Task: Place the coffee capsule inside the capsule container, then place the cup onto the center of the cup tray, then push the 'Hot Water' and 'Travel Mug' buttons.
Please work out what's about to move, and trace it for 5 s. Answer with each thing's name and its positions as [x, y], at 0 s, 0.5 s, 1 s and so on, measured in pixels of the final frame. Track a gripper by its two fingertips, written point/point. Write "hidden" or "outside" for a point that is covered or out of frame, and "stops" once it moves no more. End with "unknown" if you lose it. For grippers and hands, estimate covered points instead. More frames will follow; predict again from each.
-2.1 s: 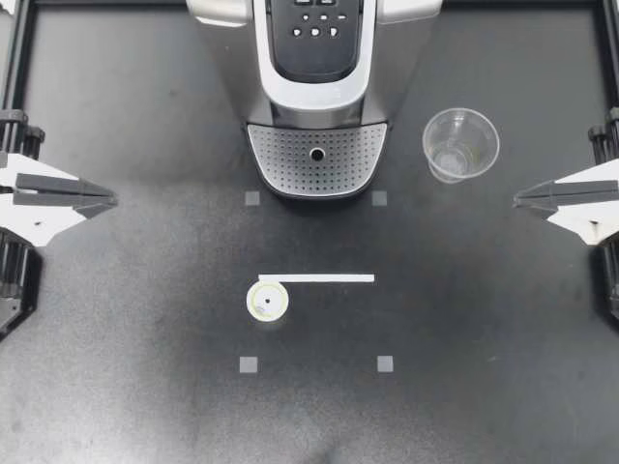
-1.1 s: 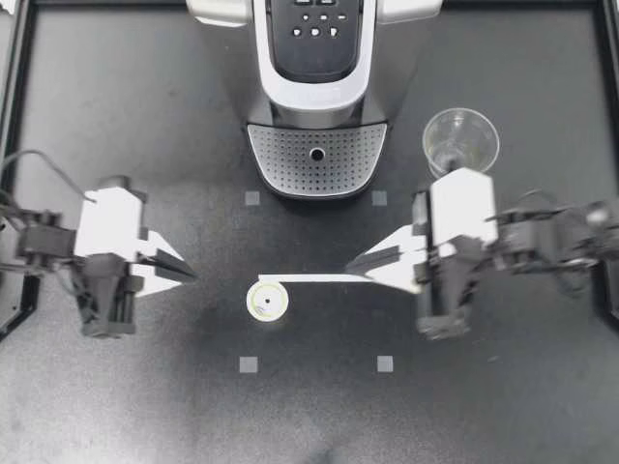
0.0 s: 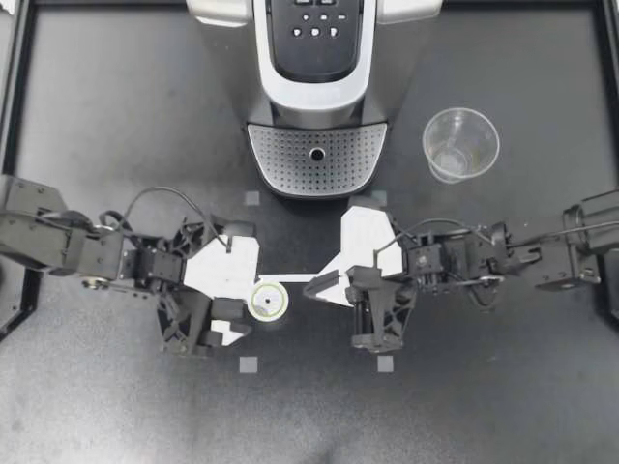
silver and black coffee machine lid: [314, 50] [314, 50] [314, 50] [314, 50] [314, 50] [314, 50] [314, 47] [314, 44] [314, 41] [314, 33] [314, 32]
robot's left gripper: [246, 264]/[238, 329] [253, 265]/[245, 330] [258, 265]/[249, 328] [266, 266]/[256, 328] [265, 277]/[258, 316] [264, 271]/[258, 312] [261, 265]/[256, 308] stops
robot's right gripper: [316, 287]/[316, 285] [307, 290]/[307, 288] [300, 292]/[300, 290] [301, 294]/[301, 291] [299, 294]/[299, 291] [304, 260]/[305, 257] [334, 139]/[335, 137] [336, 109]/[336, 107] [333, 73]/[334, 71] [346, 3]/[347, 1] outside

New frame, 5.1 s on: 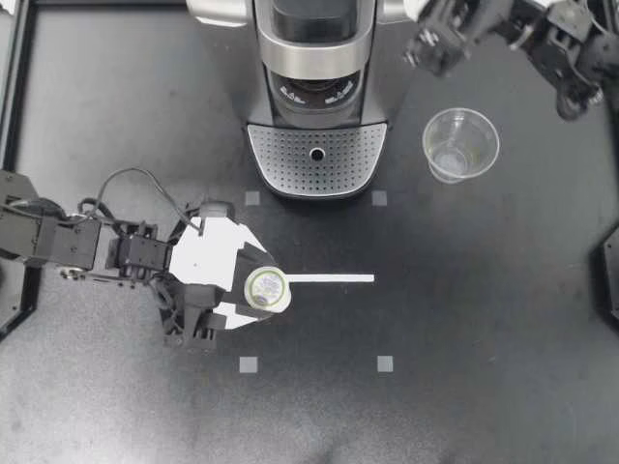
white coffee capsule: [267, 289] [270, 289] [289, 276] [296, 182] [303, 116] [309, 102] [314, 97] [315, 89] [315, 89] [315, 89] hidden
silver and black coffee machine lid: [314, 32] [314, 25] [314, 19] [314, 20] [314, 20] [314, 20] [314, 20] [314, 20] [314, 20] [314, 25] [314, 38]
robot's left gripper: [263, 264]/[257, 307] [266, 263]/[260, 307] [284, 249]/[277, 297] [285, 142]/[275, 197] [304, 93]/[295, 145] [306, 79]/[299, 130] [308, 69]/[302, 123] [314, 54]/[307, 130] [275, 103]/[283, 183] [216, 193]/[212, 278] [203, 197]/[197, 280]

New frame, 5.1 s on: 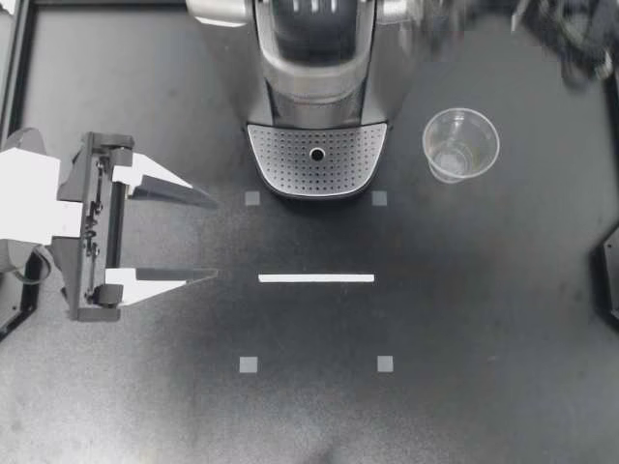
clear plastic cup: [460, 145] [460, 145] [460, 145] [460, 145] [460, 145] [460, 145] [454, 145] [424, 148] [393, 150] [357, 146] [331, 140]
robot's left gripper: [202, 198]/[197, 281] [202, 199]/[196, 281] [202, 201]/[196, 284] [207, 210]/[199, 292] [206, 216]/[197, 295] [205, 217]/[196, 296] [204, 218]/[195, 297] [198, 217]/[189, 296] [195, 216]/[186, 295] [198, 221]/[188, 300] [197, 224]/[187, 301]
robot's right gripper: outside [356, 8]/[356, 6] [447, 26]/[447, 24] [517, 122]/[518, 121] [510, 140]/[520, 140] [494, 139]/[520, 139] [486, 145]/[513, 145] [499, 143]/[501, 143] [455, 142]/[455, 142] [394, 133]/[395, 133] [370, 127]/[370, 127]

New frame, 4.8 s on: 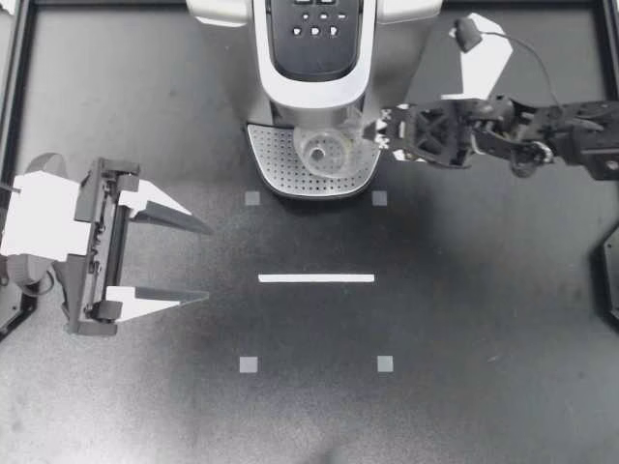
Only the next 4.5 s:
robot's left gripper: [199, 224]/[189, 301] [196, 223]/[186, 301] [195, 224]/[185, 302] [194, 225]/[184, 303] [195, 201]/[192, 273] [211, 201]/[207, 251] [214, 195]/[209, 246] [214, 196]/[209, 247] [214, 197]/[209, 248] [214, 203]/[207, 255]
robot's right gripper: [376, 128]/[376, 128] [367, 125]/[368, 125] [354, 122]/[373, 125] [378, 110]/[396, 114] [400, 189]/[409, 166] [432, 214]/[430, 181] [439, 211]/[436, 180] [439, 213]/[436, 182] stops

